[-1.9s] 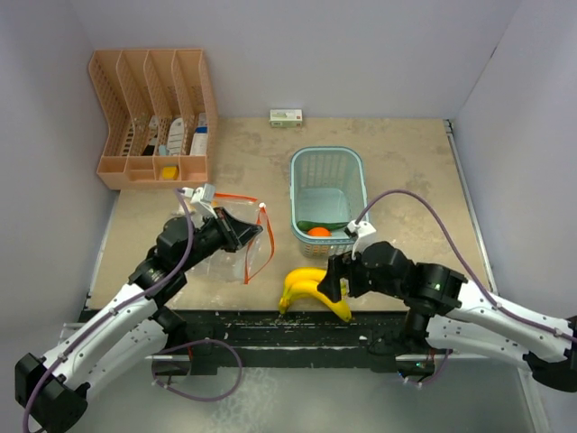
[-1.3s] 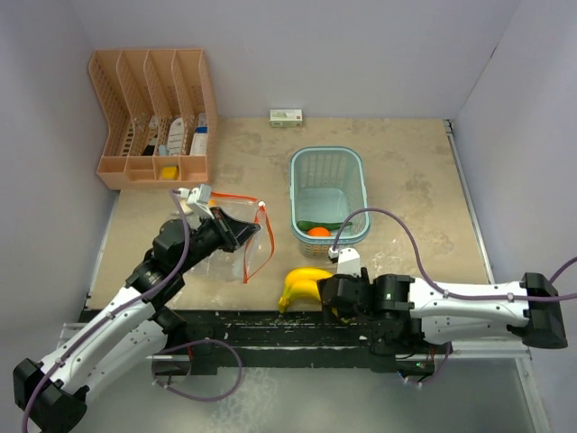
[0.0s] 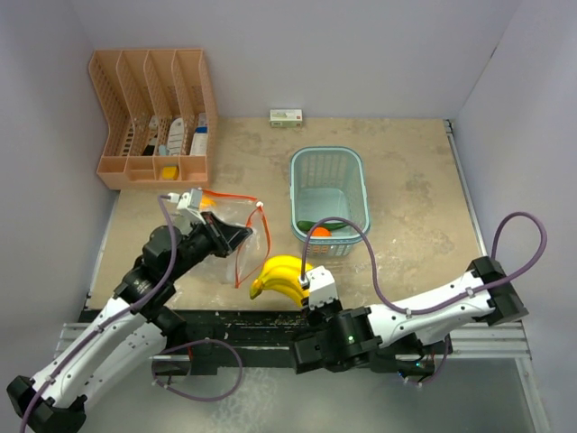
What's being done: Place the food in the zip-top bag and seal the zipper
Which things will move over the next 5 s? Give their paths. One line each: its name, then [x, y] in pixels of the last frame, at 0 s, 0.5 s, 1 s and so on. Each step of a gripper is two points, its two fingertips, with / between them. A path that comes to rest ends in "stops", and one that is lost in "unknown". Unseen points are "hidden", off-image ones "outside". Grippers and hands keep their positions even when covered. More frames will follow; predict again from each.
yellow banana bunch: [284, 277] [292, 245] [273, 230] [261, 233] [255, 242] [253, 246] [248, 249] [257, 261] [273, 269] [276, 276] [260, 266]
clear zip-top bag with orange zipper: [229, 246] [215, 242] [208, 241] [198, 239] [204, 234] [222, 231] [233, 236] [250, 256] [267, 269] [268, 274] [254, 265]
robot's left gripper: [250, 228]/[250, 228] [230, 220]/[230, 220] [222, 222]/[222, 222] [219, 217]/[219, 217] [237, 206]/[237, 206] [273, 204]/[273, 204] [271, 236]/[271, 236] [274, 242]/[274, 242] [272, 243]/[272, 243] [270, 233]/[270, 233] [258, 230]/[258, 230]
robot's right gripper: [315, 312]/[323, 309] [315, 283]/[324, 280] [301, 260]/[310, 257] [290, 263]/[298, 259] [281, 266]/[288, 262] [278, 271]/[285, 267] [281, 264]/[287, 260] [251, 268]/[267, 257] [252, 265]/[284, 246] [274, 250]/[318, 235] [287, 192]/[326, 188]

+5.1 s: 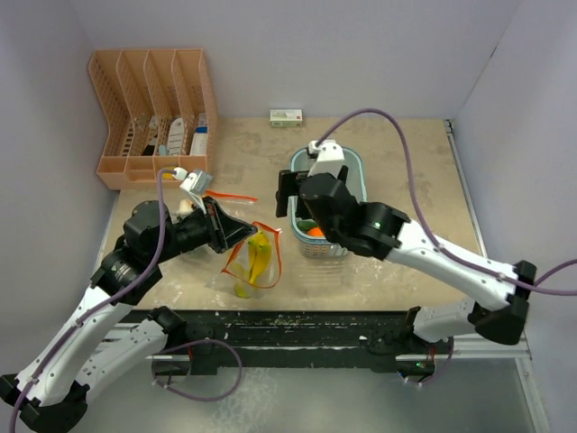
yellow banana bunch: [255, 261] [259, 266] [253, 262] [253, 264] [252, 263] [250, 260] [248, 261] [236, 266] [238, 262] stops
orange fruit: [318, 235] [318, 235] [318, 235] [319, 235] [325, 232] [319, 200] [278, 238] [253, 258] [249, 271] [245, 278] [246, 280]
clear zip-top bag with orange zipper: [250, 261] [250, 265] [245, 261] [244, 264] [243, 263] [245, 257] [246, 256] [236, 261] stops
robot's left gripper: [256, 227]/[256, 227] [254, 226]/[254, 226] [249, 227]/[249, 227] [248, 228]/[248, 228] [247, 227]/[247, 227] [250, 220]/[250, 220] [256, 213]/[256, 213] [244, 223]/[244, 223] [244, 225]/[244, 225] stops
robot's right gripper: [279, 192]/[316, 187] [301, 179]/[333, 179] [306, 218]/[336, 215] [305, 239]/[334, 236] [309, 233]/[331, 231] [299, 193]/[321, 186] [259, 241]/[275, 225] [234, 263]/[250, 248] [230, 255]/[257, 238] [258, 236]/[289, 222] [311, 204]/[342, 202]

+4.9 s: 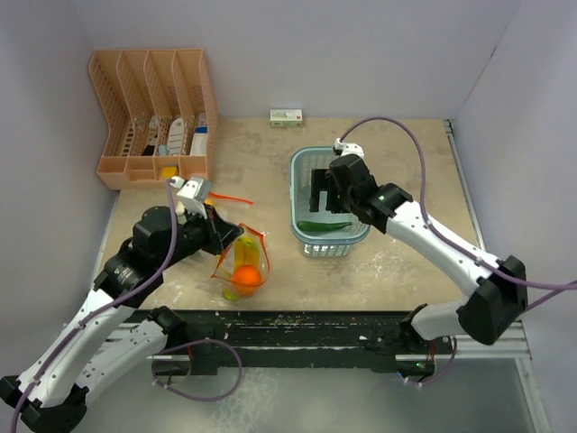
green cucumber: [323, 226] [323, 226] [328, 227] [328, 227] [328, 227] [326, 228] [320, 221] [312, 178] [285, 224] [259, 239] [234, 266]
robot's right gripper: [311, 201]/[343, 200] [305, 216]/[332, 209] [307, 227]/[326, 220] [317, 210]/[319, 209] [310, 214]/[337, 213] [308, 231]/[333, 232] [320, 227]/[321, 227] [310, 173]/[312, 173] [279, 229]/[281, 227] [253, 242]/[255, 241] [224, 270]/[235, 261]

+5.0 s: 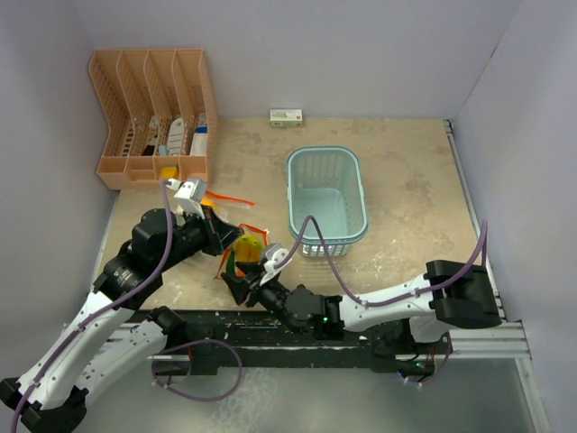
yellow banana bunch: [246, 261] [246, 261] [246, 260] [249, 252] [251, 243] [262, 249] [267, 251] [269, 251] [269, 251] [267, 248] [265, 242]
orange fruit: [251, 276] [251, 276] [252, 275] [252, 271] [252, 267] [269, 270] [271, 270] [273, 270] [273, 271] [276, 264] [282, 251]
green cucumber: [233, 268] [235, 269] [238, 269] [243, 259] [247, 250] [262, 258] [267, 257] [268, 257] [268, 258] [276, 258] [287, 256]
clear zip-top bag with orange zipper: [243, 261] [243, 261] [243, 260] [245, 251] [247, 241] [257, 249] [261, 248] [263, 250] [264, 252] [268, 251] [275, 248]
robot's left gripper: [242, 229]/[242, 229] [242, 230]/[242, 230] [242, 230]/[242, 230] [241, 230]/[241, 230] [226, 229]/[226, 229] [235, 250]/[235, 250] [238, 238]/[238, 238] [241, 236]/[241, 236] [242, 235]/[242, 235] [236, 233]/[248, 236] [195, 221]/[222, 245]
robot's right gripper: [222, 272]/[235, 262] [246, 266]/[273, 253] [256, 270]/[275, 265] [266, 250]/[266, 250] [267, 217]/[267, 217] [257, 219]/[257, 219] [246, 236]/[256, 228] [239, 209]/[270, 203] [251, 215]/[271, 215] [267, 216]/[267, 216] [270, 215]/[270, 215]

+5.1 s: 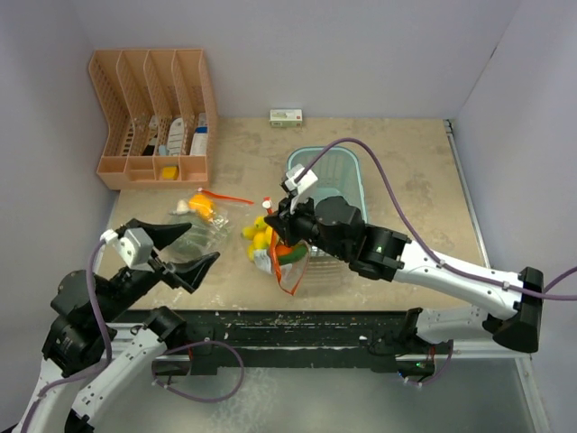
yellow banana bunch: [264, 240] [259, 267] [255, 296] [254, 303] [254, 303] [253, 300] [251, 293] stops
green cucumber: [290, 255] [289, 271] [288, 289] [288, 292] [288, 292] [286, 289] [281, 282] stops
clear zip-top bag with orange zipper: [277, 247] [271, 269] [269, 292] [268, 298] [267, 298] [266, 295] [264, 289] stops
robot's left gripper: [193, 223]/[218, 250] [218, 240]/[231, 271] [233, 255]/[237, 288] [246, 253]/[248, 281] [254, 259]/[253, 280] [257, 276]/[257, 276] [258, 267]/[258, 267] [256, 265]/[256, 265] stops
robot's right gripper: [266, 216]/[266, 216] [250, 252]/[250, 252] [253, 277]/[253, 277] [253, 279]/[253, 279] [252, 280]/[252, 280] [255, 284]/[255, 284] [260, 281]/[260, 256] [266, 249]/[277, 217] [251, 255]/[263, 222] [254, 249]/[263, 225] [251, 255]/[262, 225]

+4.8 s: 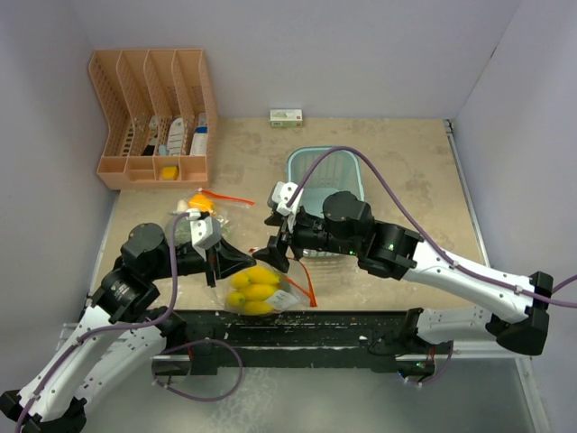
yellow banana bunch: [253, 289] [252, 288] [249, 286] [248, 284] [249, 288] [249, 289] [249, 289] [249, 289] [249, 289] [241, 286] [248, 289]
green cucumber: [282, 283] [280, 281] [277, 279] [277, 277] [278, 283] [279, 284] [279, 284] [278, 284] [278, 283] [271, 279] [278, 282]
clear zip-top bag with orange zipper: [265, 285] [263, 284] [260, 282] [259, 279] [261, 283] [261, 284] [261, 285] [261, 285] [261, 284] [253, 282] [260, 285]
robot's left gripper: [257, 260]/[257, 260] [256, 260]/[256, 260] [254, 258]/[254, 258] [251, 253]/[251, 253] [251, 259]/[251, 259] [251, 261]/[251, 261] [251, 261]/[251, 261] [251, 261]/[251, 261] [251, 261]/[251, 261] [244, 251]/[244, 251] [255, 258]/[255, 262]
robot's right gripper: [253, 253]/[263, 223] [253, 249]/[255, 243] [259, 253]/[260, 248] [264, 266]/[268, 252] [260, 267]/[266, 235] [254, 269]/[256, 240] [248, 267]/[247, 246] [245, 262]/[245, 251] [246, 255]/[246, 254] [247, 250]/[247, 250] [251, 255]/[251, 254]

